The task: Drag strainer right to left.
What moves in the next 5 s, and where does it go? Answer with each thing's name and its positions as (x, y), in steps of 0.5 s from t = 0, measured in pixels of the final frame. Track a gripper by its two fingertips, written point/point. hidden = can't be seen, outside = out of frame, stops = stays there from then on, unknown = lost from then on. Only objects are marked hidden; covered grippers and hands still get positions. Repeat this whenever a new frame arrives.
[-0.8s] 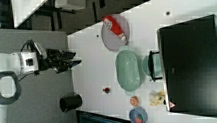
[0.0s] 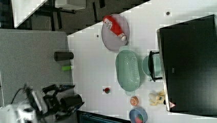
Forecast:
green oval strainer: (127, 71) (127, 71) (127, 71) (126, 71) (123, 72) (117, 71) (111, 72) (103, 74) (98, 73) (94, 73) (92, 73)
black robot gripper: (75, 86)/(85, 102) (96, 78)/(103, 93) (116, 70)/(121, 84) (127, 66)/(129, 79) (124, 68)/(127, 81) (117, 68)/(119, 80) (110, 68)/(112, 80) (104, 70)/(105, 81) (98, 69)/(100, 80) (94, 68)/(95, 79) (92, 69)/(93, 80)

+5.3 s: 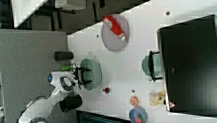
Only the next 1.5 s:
black robot gripper: (91, 70)/(92, 81) (82, 62)/(87, 74) (73, 53)/(82, 68) (68, 49)/(79, 64)

